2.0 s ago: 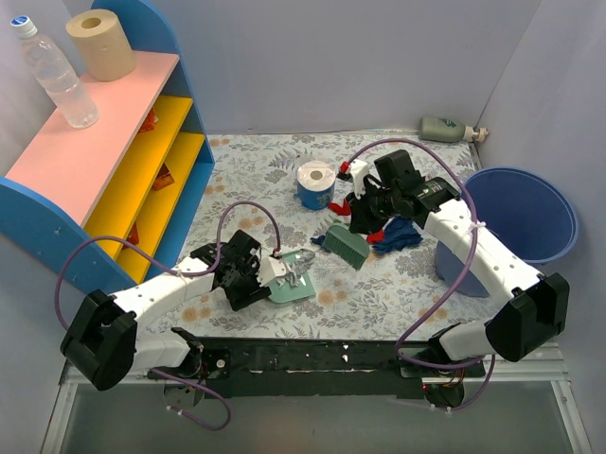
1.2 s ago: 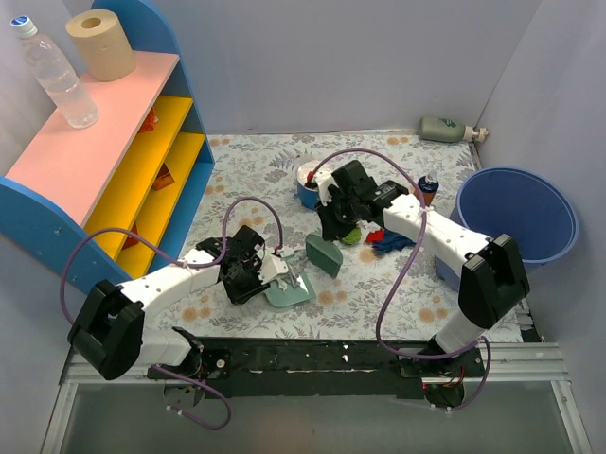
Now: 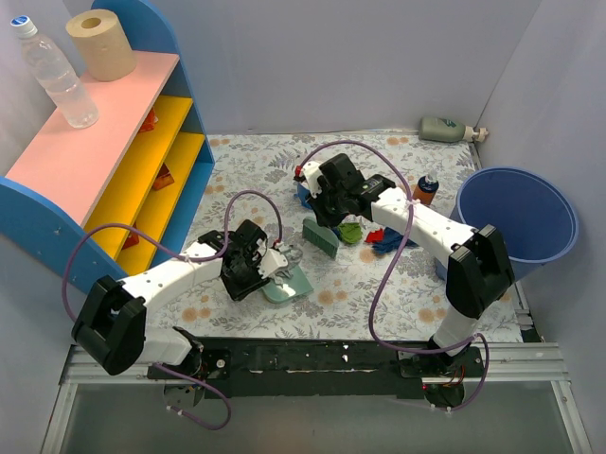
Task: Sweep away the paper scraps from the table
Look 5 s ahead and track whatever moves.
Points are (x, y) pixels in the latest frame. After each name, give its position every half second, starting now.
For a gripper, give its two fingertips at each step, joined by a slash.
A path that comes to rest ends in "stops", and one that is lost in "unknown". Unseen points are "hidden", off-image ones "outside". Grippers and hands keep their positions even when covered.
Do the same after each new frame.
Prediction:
green hand brush: (324, 232) (318, 247) (322, 255) (325, 252) (323, 256) (320, 248) (315, 245) (315, 247) (324, 240) (350, 220) (396, 191)
green dustpan: (281, 278) (279, 280) (279, 280) (279, 281) (278, 285) (279, 284) (282, 281) (284, 278) (286, 277) (290, 275) (303, 255)
gray paper scrap: (288, 258) (285, 261) (284, 263) (287, 264) (290, 269) (294, 268) (293, 268) (292, 270) (297, 269) (302, 265) (314, 246)
white paper scrap: (278, 275) (276, 278) (276, 278) (276, 279) (278, 285) (281, 284) (282, 282) (282, 282) (285, 283) (289, 280) (300, 262)
narrow red paper scrap: hidden hidden hidden hidden (264, 293) (267, 293) (270, 293) (272, 292) (276, 291) (280, 288) (290, 269)
robot's left gripper: (239, 291)/(242, 299) (236, 294)/(240, 301) (238, 295)/(241, 302) (234, 294)/(238, 302) (235, 296)/(238, 304) (235, 298)/(239, 306) (240, 295)/(243, 302) (243, 292)/(246, 299) (243, 292)/(248, 304) (247, 291)/(250, 299) (259, 273)/(262, 281)
robot's right gripper: (319, 223)/(321, 221) (309, 237)/(311, 236) (321, 252)/(322, 250) (309, 230)/(310, 228) (314, 245)/(315, 244) (316, 245)/(318, 243) (326, 238)/(327, 236) (309, 237)/(310, 235) (318, 237)/(319, 235) (345, 210)/(346, 208) (392, 203)/(394, 201)

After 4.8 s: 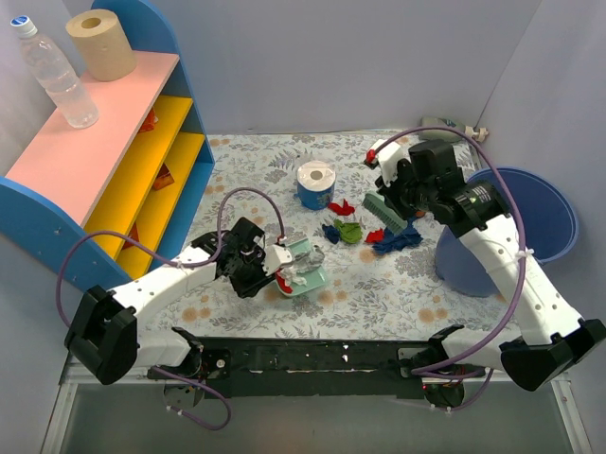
green hand brush: (391, 207) (406, 161) (461, 105) (480, 98) (486, 101) (490, 104) stops
green dustpan: (294, 270) (319, 226) (359, 198) (389, 174) (417, 162) (444, 162) (472, 161) (479, 166) (487, 172) (493, 175) (493, 170)
gray paper scrap: (307, 260) (328, 220) (371, 194) (402, 177) (430, 169) (457, 172) (483, 174) (486, 186) (488, 201) (490, 214) hidden
white paper scrap: (294, 276) (313, 235) (353, 209) (383, 190) (410, 181) (437, 182) (463, 183) (468, 194) (472, 206) (476, 217) hidden
narrow red paper scrap: (283, 283) (304, 242) (343, 215) (373, 194) (390, 184) hidden hidden hidden hidden hidden hidden
robot's left gripper: (253, 287)/(256, 295) (273, 248)/(277, 256) (311, 216)/(314, 224) (341, 196)/(345, 205) (378, 191)/(381, 200) (403, 192)/(406, 201) (416, 178)/(420, 188) (429, 172)/(431, 181) (447, 170)/(447, 179) (453, 160)/(452, 169) (453, 152)/(452, 160)
robot's right gripper: (387, 202)/(389, 200) (407, 156)/(410, 154) (455, 95)/(459, 94) (485, 90)/(488, 90) (489, 101)/(493, 101) (496, 106)/(499, 106) (497, 106)/(500, 106) (500, 103)/(503, 103) (499, 100)/(503, 100) stops

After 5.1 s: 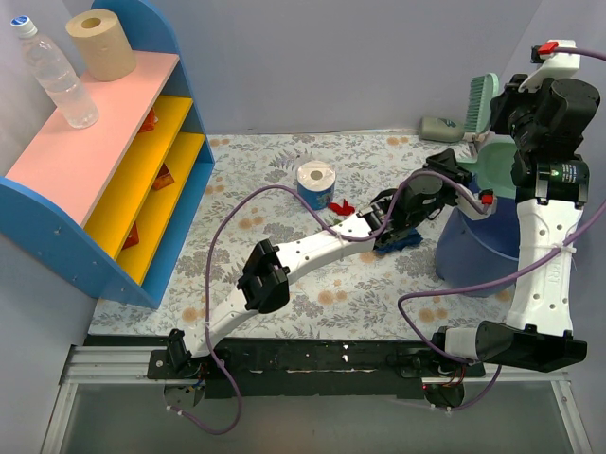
green hand brush: (490, 104) (487, 79) (459, 63) (383, 120) (374, 189) (373, 188) (368, 191) (362, 194) (355, 202) (348, 211) (347, 219)
green dustpan: (493, 169) (484, 157) (433, 170) (319, 250) (300, 281) (301, 277) (300, 272) (300, 267) stops
jagged red paper scrap: (341, 207) (341, 207) hidden (341, 207) (341, 207) (341, 207) (341, 207) (341, 207) (336, 215) (318, 231) (312, 242)
small red paper scrap: hidden hidden (375, 236) (375, 236) (375, 236) (375, 236) (375, 236) (375, 236) (371, 238) (355, 245) (348, 248)
green paper scrap: hidden hidden (348, 231) (348, 231) (348, 231) (348, 231) (348, 231) (348, 231) (344, 236) (327, 254) (317, 265)
small dark blue paper scrap: hidden hidden (330, 234) (330, 234) (330, 234) (330, 234) (330, 234) (330, 234) (325, 238) (306, 253) (294, 264)
robot's left gripper: (451, 152)/(451, 161) (446, 148)/(446, 157) (355, 127)/(357, 136) (266, 253)/(268, 262) (258, 292)/(261, 303) (259, 287)/(264, 297) (260, 288)/(263, 295) (257, 282)/(260, 289) (263, 273)/(267, 281) (268, 269)/(272, 277) (261, 270)/(264, 277)
robot's right gripper: (496, 99)/(500, 99) (493, 82)/(497, 82) (486, 40)/(489, 40) (384, 108)/(386, 107) (375, 183)/(377, 182) (373, 182)/(375, 180) (375, 186)/(377, 185) (366, 179)/(368, 178) (344, 203)/(346, 202) (334, 214)/(336, 212) (350, 209)/(352, 207)

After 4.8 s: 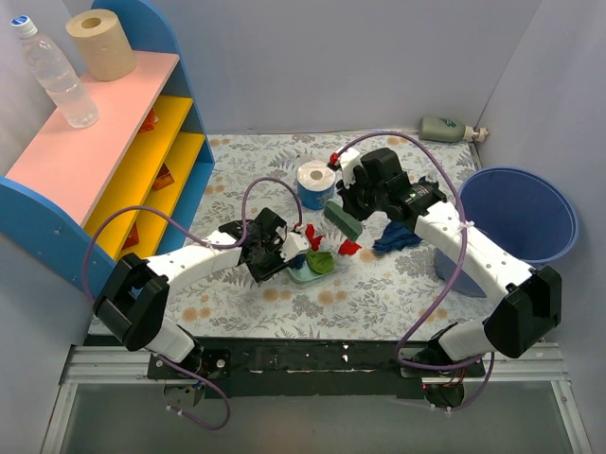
green hand brush: (347, 215) (346, 224) (352, 223) (357, 212) (334, 230) (327, 237) (331, 231) (330, 224) (335, 218) (340, 211) (353, 192)
green dustpan: (303, 259) (297, 266) (292, 271) (293, 273) (296, 272) (302, 268) (308, 265) (312, 259) (313, 254) (315, 249) (323, 239)
jagged red paper scrap: (312, 237) (312, 247) (312, 254) (313, 255) (313, 257) (315, 259) (319, 254) (318, 246) (316, 239) (315, 232) (321, 219)
small red paper scrap: (349, 248) (347, 249) (348, 241) (356, 222) hidden (334, 240) hidden hidden hidden hidden (335, 242)
green paper scrap: (320, 261) (314, 270) (310, 277) (311, 278) (315, 278) (324, 276) (330, 271) (330, 263) (327, 257) (324, 250) (331, 238)
small dark blue paper scrap: (297, 260) (290, 267) (285, 273) (287, 276) (293, 278) (303, 280) (309, 276) (311, 270) (310, 266) (308, 262) (315, 251)
robot's left gripper: (264, 271)/(268, 278) (255, 272)/(257, 280) (250, 277)/(252, 285) (251, 280)/(253, 288) (255, 281)/(258, 289) (264, 281)/(267, 288) (273, 279)/(276, 286) (277, 273)/(280, 280) (278, 270)/(281, 278) (276, 267)/(279, 275) (276, 262)/(280, 270)
robot's right gripper: (344, 208)/(346, 206) (347, 210)/(349, 208) (365, 219)/(367, 218) (351, 204)/(353, 203) (331, 220)/(332, 218) (323, 229)/(325, 227) (327, 220)/(328, 219) (319, 211)/(321, 209) (323, 203)/(324, 201) (335, 201)/(336, 199) (342, 207)/(344, 204)

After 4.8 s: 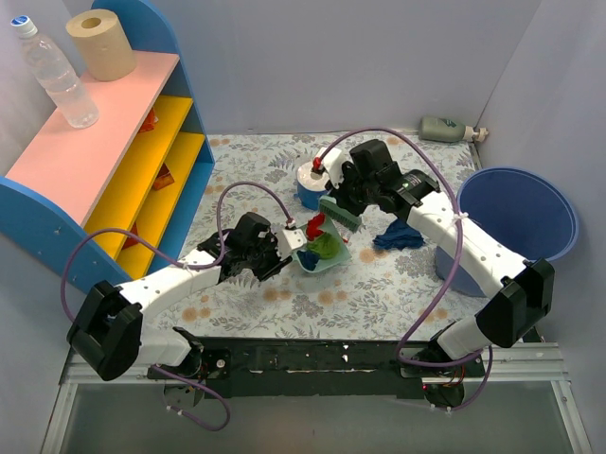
green hand brush: (344, 208) (370, 162) (396, 115) (424, 81) (455, 76) (464, 77) (467, 82) (469, 79) (487, 31) (451, 77) (404, 150)
green dustpan: (315, 247) (339, 224) (362, 201) (396, 182) (451, 170) (488, 180) (499, 180) (500, 164) (463, 118) (370, 164) (304, 241)
jagged red paper scrap: (314, 227) (335, 204) (355, 181) (386, 162) (441, 149) (473, 165) hidden hidden hidden hidden hidden
green paper scrap: (323, 246) (345, 222) (368, 199) (402, 180) (460, 170) (492, 183) (493, 231) hidden hidden hidden hidden
small dark blue paper scrap: (308, 259) (330, 237) (352, 215) (384, 197) (440, 188) (472, 199) hidden hidden hidden hidden hidden
robot's left gripper: (276, 263)/(280, 271) (277, 256)/(280, 264) (297, 227)/(300, 236) (355, 196)/(358, 205) (406, 187)/(409, 197) (439, 172)/(440, 182) (459, 162)/(457, 171) (460, 146)/(459, 153) (416, 118)/(417, 127) (285, 135)/(291, 145) (249, 266)/(251, 275)
robot's right gripper: (339, 203)/(340, 201) (354, 200)/(356, 198) (407, 103)/(409, 102) (425, 76)/(428, 75) (461, 72)/(465, 71) (472, 70)/(475, 70) (475, 80)/(478, 79) (475, 80)/(479, 79) (504, 24)/(508, 23) (457, 67)/(461, 67) (392, 153)/(395, 152)

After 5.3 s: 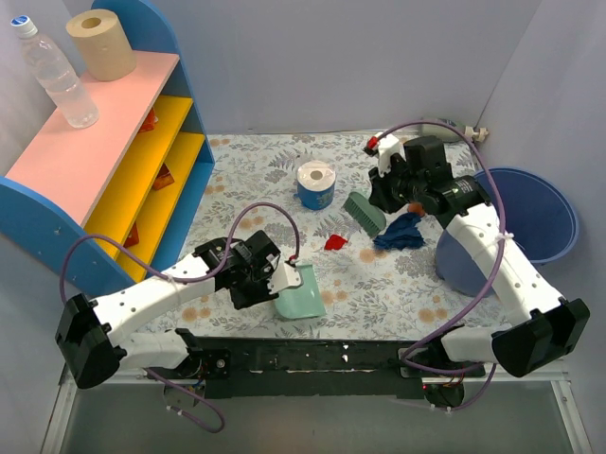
green hand brush: (370, 208) (378, 216) (375, 215) (367, 212) (358, 212) (350, 215) (346, 214) (388, 216) (363, 227) (372, 210) (377, 215)
green dustpan: (294, 292) (299, 283) (302, 278) (302, 275) (302, 273) (301, 271) (301, 269) (302, 269) (301, 268) (298, 269) (293, 270)
small red paper scrap: (335, 242) (335, 242) (335, 242) (335, 242) (332, 244) (327, 248) (324, 249) (327, 249) (325, 248) (314, 248) (313, 248)
large dark blue paper scrap: (401, 233) (401, 233) (401, 233) (401, 233) (401, 233) (401, 233) (401, 233) (398, 234) (349, 253) (325, 240) (324, 239)
robot's left gripper: (248, 296)/(250, 305) (257, 296)/(260, 304) (259, 287)/(266, 303) (266, 289)/(269, 296) (257, 291)/(260, 298) (259, 287)/(263, 294) (263, 284)/(267, 290) (263, 281)/(267, 288) (263, 282)/(266, 288) (259, 282)/(262, 289) (251, 284)/(255, 291)
robot's right gripper: (371, 199)/(373, 198) (375, 209)/(377, 207) (374, 199)/(376, 197) (368, 197)/(370, 195) (350, 206)/(352, 205) (325, 225)/(326, 224) (344, 207)/(345, 205) (391, 212)/(393, 210) (359, 221)/(361, 219) (368, 201)/(370, 199) (362, 214)/(364, 212)

